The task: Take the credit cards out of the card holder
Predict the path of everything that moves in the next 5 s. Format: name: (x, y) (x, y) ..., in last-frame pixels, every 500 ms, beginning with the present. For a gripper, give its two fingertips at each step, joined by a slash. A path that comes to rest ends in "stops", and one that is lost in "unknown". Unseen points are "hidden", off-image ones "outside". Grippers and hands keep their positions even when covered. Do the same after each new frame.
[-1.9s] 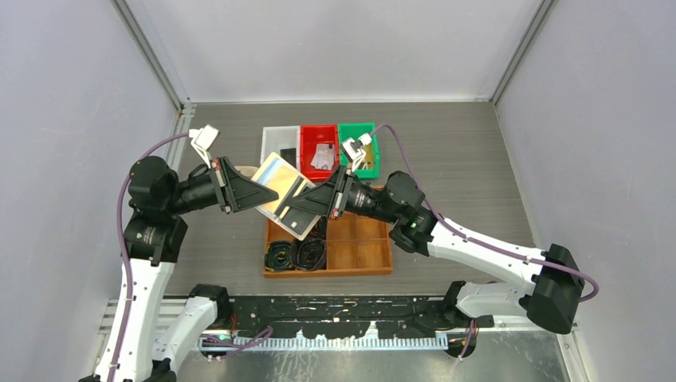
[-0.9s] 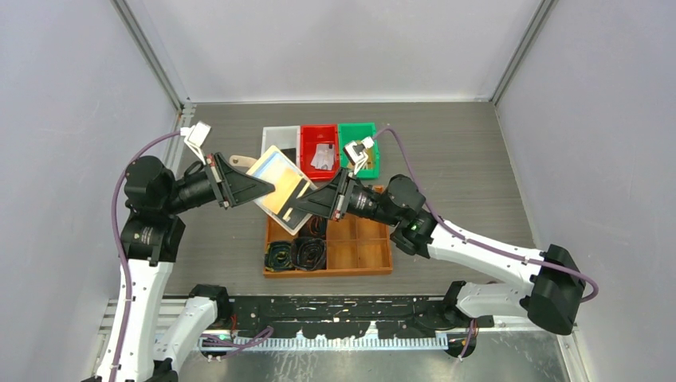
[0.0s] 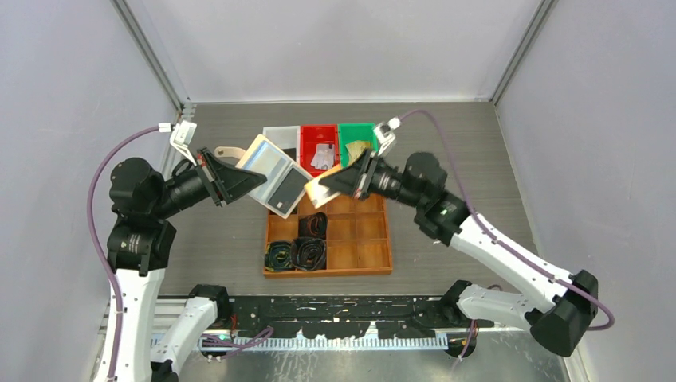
beige card holder with clear sleeves: (275, 176) (276, 186) (279, 193) (281, 194) (282, 189) (283, 186) (285, 193) (286, 205) (280, 205) (276, 203) (272, 210)
gold card: (325, 186) (347, 166) (362, 155) (361, 157) (360, 158) (360, 157) hidden hidden (359, 156) (359, 156) hidden
black card: (287, 191) (287, 200) (288, 208) (290, 209) (292, 204) (293, 201) (293, 208) (293, 222) (286, 224) (278, 223) (271, 231)
robot's left gripper: (264, 174)/(265, 175) (264, 185)/(265, 186) (267, 191)/(268, 192) (269, 190)/(270, 191) (271, 185)/(272, 186) (272, 182)/(273, 183) (275, 188)/(275, 189) (274, 199)/(275, 200) (270, 198)/(276, 216) (271, 200)/(273, 203) (273, 209)/(273, 210)
robot's right gripper: (321, 180)/(321, 180) (363, 141)/(363, 141) (359, 145)/(359, 145) (349, 153)/(349, 153) (344, 154)/(353, 151) (342, 134)/(366, 128) (312, 152)/(328, 141) (282, 193)/(284, 184) (278, 197)/(279, 196) (284, 185)/(284, 184) (276, 200)/(282, 184)

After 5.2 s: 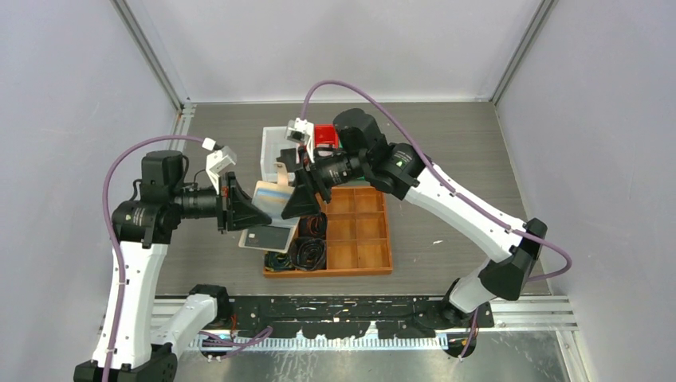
beige card holder with clear sleeves: (269, 216) (269, 206) (280, 176) (283, 172) (284, 185) (282, 216) (284, 223) (288, 222) (289, 218) (287, 213) (281, 200)
black card: (267, 237) (260, 224) (265, 187) (265, 179) (264, 189) (264, 217) (265, 222) (267, 220) (274, 215) (275, 211) (273, 200)
robot's left gripper: (271, 216)/(271, 218) (269, 205)/(275, 228) (276, 197)/(279, 206) (275, 180)/(276, 181) (271, 183)/(271, 184) (272, 216)/(272, 217) (273, 226)/(273, 228) (274, 208)/(278, 228) (275, 208)/(275, 214) (274, 206)/(274, 207) (270, 191)/(271, 192)
robot's right gripper: (283, 215)/(286, 201) (281, 198)/(281, 197) (300, 171)/(301, 170) (303, 176)/(303, 176) (310, 169)/(322, 163) (297, 195)/(304, 168) (291, 222)/(290, 210) (292, 214)/(292, 213) (299, 208)/(299, 207) (300, 208)/(300, 207) (312, 168)/(318, 161)

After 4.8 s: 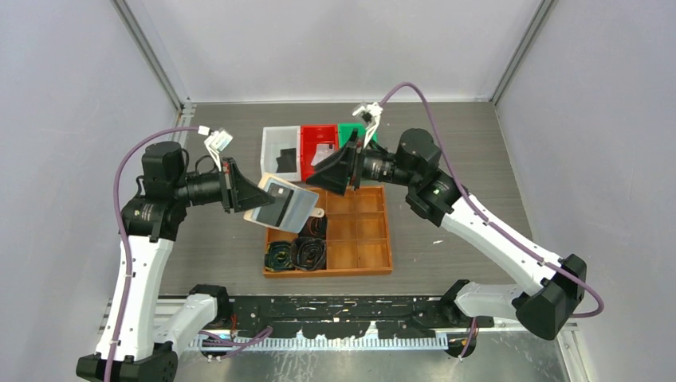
beige card holder with clear sleeves: (282, 204) (279, 191) (281, 184) (282, 182) (284, 184) (283, 185) (282, 182) (279, 182) (277, 191) (275, 200) (275, 205)
black card: (274, 204) (272, 192) (274, 184) (275, 183) (277, 185) (285, 187) (286, 183) (309, 172) (326, 137) (295, 150) (287, 153)
robot's left gripper: (273, 197)/(273, 197) (270, 184)/(270, 184) (271, 176)/(272, 176) (272, 174)/(272, 174) (272, 176)/(273, 176) (272, 177)/(273, 177) (271, 175)/(271, 175) (269, 173)/(269, 173) (268, 186)/(268, 187) (264, 195)/(264, 197) (264, 199)/(264, 200)
robot's right gripper: (307, 179)/(314, 168) (291, 188)/(293, 186) (289, 191)/(290, 192) (283, 191)/(282, 192) (284, 190)/(284, 190) (294, 194)/(294, 194) (286, 186)/(286, 187) (324, 174)/(324, 174) (328, 139)/(328, 139) (292, 157)/(292, 157) (285, 152)/(288, 152)

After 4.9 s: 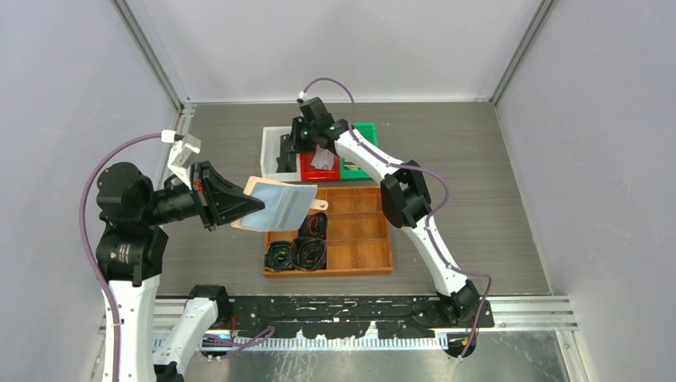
robot's right gripper: (286, 152)/(286, 152) (281, 150)/(297, 151) (306, 148)/(318, 144) (323, 197)/(324, 190) (316, 203)/(315, 199) (312, 200)/(311, 196) (314, 215)/(315, 206) (311, 205)/(311, 192) (307, 198)/(309, 188) (301, 202)/(302, 191) (294, 194)/(289, 184)

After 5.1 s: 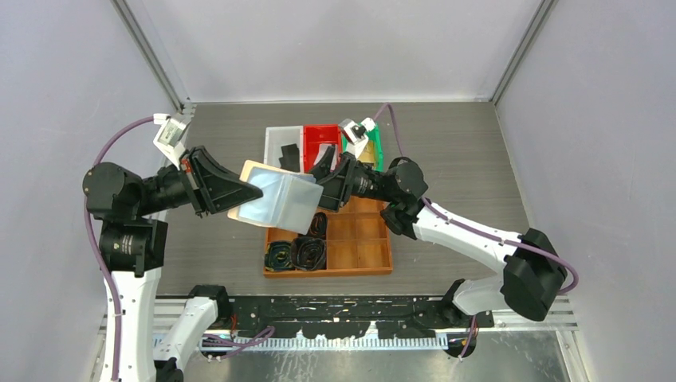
beige card holder with clear sleeves: (275, 196) (274, 207) (283, 198) hidden (285, 218) (281, 215) (284, 209) (281, 208) (279, 207) stops
robot's left gripper: (262, 186)/(262, 187) (263, 189)/(263, 190) (256, 186)/(268, 212) (251, 201)/(271, 220) (240, 199)/(265, 215) (262, 206)/(274, 226) (268, 217)/(269, 221) (264, 209)/(270, 228) (267, 212)/(267, 213) stops
robot's right gripper: (293, 197)/(287, 186) (275, 218)/(274, 207) (282, 190)/(284, 189) (301, 201)/(304, 199) (292, 204)/(295, 202) (286, 219)/(289, 217) (288, 219)/(290, 217) (282, 216)/(284, 214) (283, 221)/(288, 213) (310, 214)/(310, 209) (315, 213)/(315, 209)

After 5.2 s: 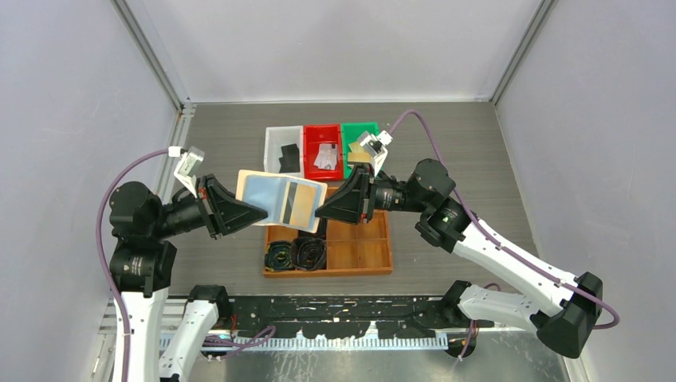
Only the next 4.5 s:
beige card holder with clear sleeves: (280, 201) (279, 197) (275, 194) (272, 194) (269, 193) stops
robot's right gripper: (315, 211)/(315, 208) (314, 207)/(314, 204) (305, 200)/(306, 197) (300, 196)/(301, 190) (297, 194)/(297, 189) (294, 196)/(293, 191) (295, 198)/(294, 194) (294, 200)/(293, 194) (293, 201)/(293, 195) (288, 201)/(285, 191)

